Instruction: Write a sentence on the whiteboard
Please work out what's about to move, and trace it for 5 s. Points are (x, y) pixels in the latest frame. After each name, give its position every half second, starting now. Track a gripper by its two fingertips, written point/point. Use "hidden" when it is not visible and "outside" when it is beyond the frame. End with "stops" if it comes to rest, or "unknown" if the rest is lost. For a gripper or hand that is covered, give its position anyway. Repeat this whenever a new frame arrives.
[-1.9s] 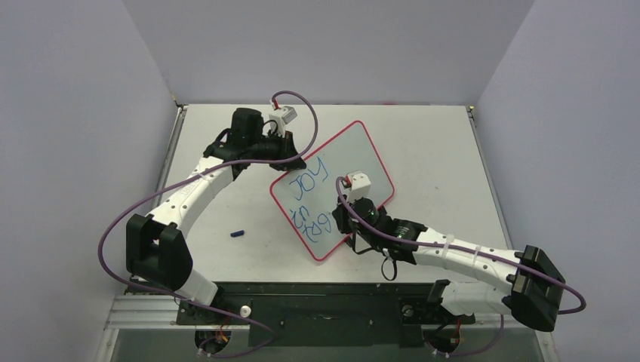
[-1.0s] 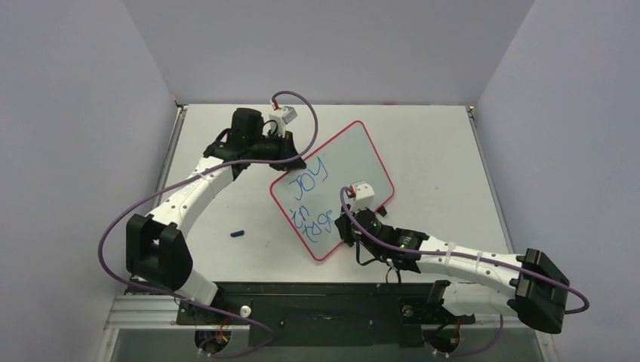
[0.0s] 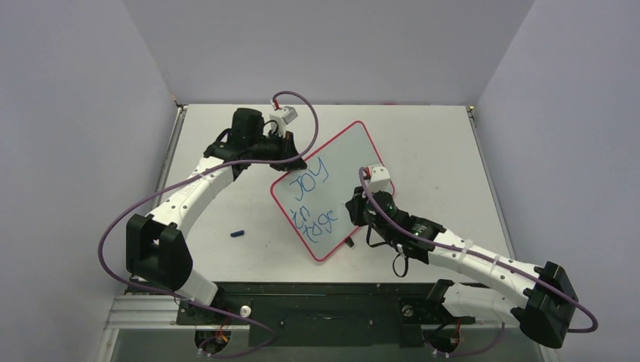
blue marker pen: (350, 207) (348, 206) (347, 205) (348, 205) (347, 202) (342, 198) (342, 202) (344, 210) (347, 218) (350, 220) (350, 213)
robot's right gripper: (347, 204)/(351, 203) (339, 207)/(342, 206) (339, 206)/(342, 205) (345, 201)/(349, 201) (346, 198)/(350, 197) (338, 196)/(342, 195) (337, 197)/(340, 196) (338, 207)/(342, 206) (344, 217)/(347, 216) (350, 221)/(353, 220) (348, 211)/(351, 210)

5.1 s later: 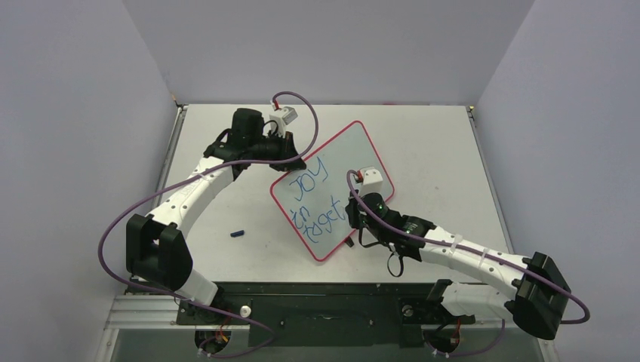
blue marker pen: (349, 210) (364, 199) (364, 199) (361, 200) (358, 201) (353, 195) (352, 201) (354, 210) (355, 215) (354, 211) (353, 206)
robot's right gripper: (348, 208)/(351, 207) (362, 196)/(365, 195) (360, 197)/(363, 197) (358, 198)/(361, 198) (357, 200)/(360, 199) (351, 194)/(354, 193) (345, 191)/(349, 190) (349, 204)/(352, 203) (353, 217)/(356, 216) (351, 209)/(354, 208) (348, 202)/(352, 201)

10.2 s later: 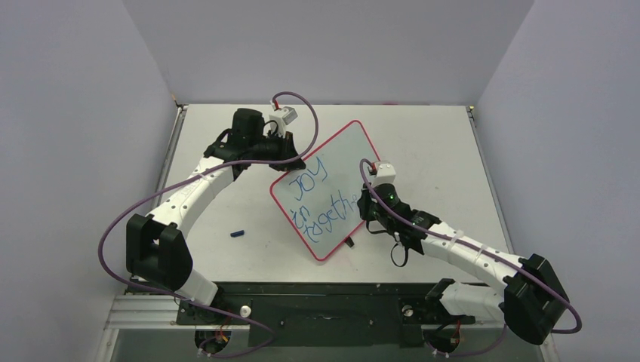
blue marker pen: (361, 205) (365, 206) (370, 196) (367, 189) (366, 194) (370, 202) (370, 202) (368, 196) (366, 188) (370, 184) (373, 184)
robot's right gripper: (358, 203)/(362, 202) (362, 206)/(366, 205) (370, 192)/(374, 192) (363, 188)/(366, 187) (362, 191)/(366, 191) (367, 200)/(370, 200) (368, 202)/(371, 202) (365, 195)/(368, 195) (363, 187)/(366, 186) (365, 178)/(369, 177) (374, 188)/(378, 188)

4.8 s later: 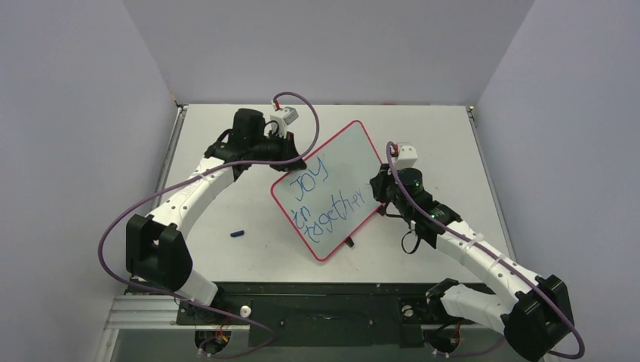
robot's right gripper: (372, 180)/(376, 180) (372, 183)/(375, 184) (366, 184)/(369, 184) (367, 186)/(370, 187) (371, 193)/(374, 193) (369, 187)/(372, 187) (367, 178)/(371, 178) (370, 180)/(374, 181) (376, 190)/(380, 190) (379, 182)/(382, 182) (374, 180)/(377, 181)

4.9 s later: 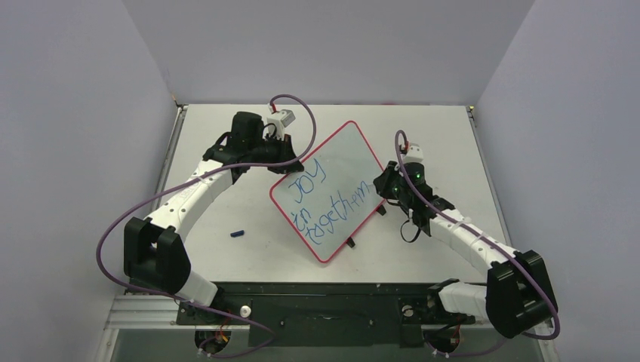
blue marker pen: (378, 183) (379, 180) (379, 177) (377, 178) (378, 183) (382, 184) (388, 176) (386, 172) stops
robot's right gripper: (376, 181)/(379, 181) (377, 178)/(380, 178) (376, 174)/(379, 174) (373, 175)/(376, 175) (375, 183)/(378, 183) (380, 185)/(383, 186) (387, 173)/(390, 174) (385, 170)/(388, 171) (381, 169)/(384, 170) stops

